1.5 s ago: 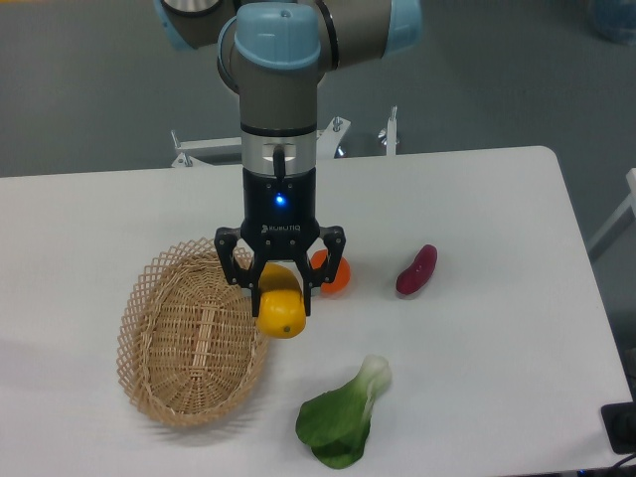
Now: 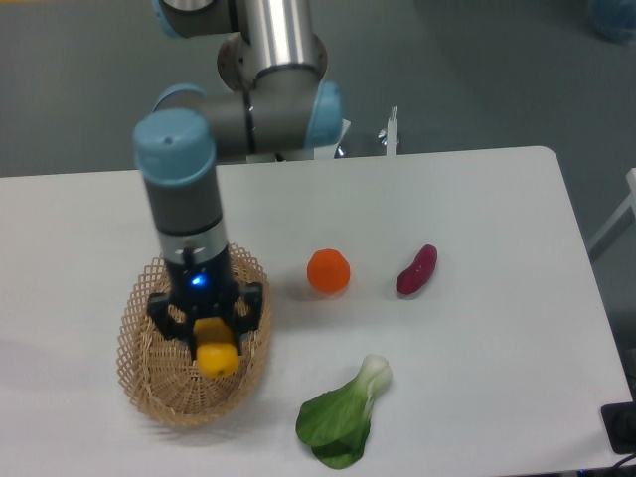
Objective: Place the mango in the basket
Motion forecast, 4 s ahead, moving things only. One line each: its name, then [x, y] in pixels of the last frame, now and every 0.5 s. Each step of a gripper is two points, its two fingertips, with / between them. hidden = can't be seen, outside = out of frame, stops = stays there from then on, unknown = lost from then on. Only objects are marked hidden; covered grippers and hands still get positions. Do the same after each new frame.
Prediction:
yellow mango: [215, 344] [181, 353] [171, 354] stops
gripper: [236, 376]/[202, 381] [200, 387]/[169, 390] [191, 387]/[160, 389] [187, 387]/[154, 388] [196, 388]/[139, 389] [233, 383]/[173, 388] [311, 362]/[249, 367] [348, 327]/[285, 322] [381, 294]/[314, 288]

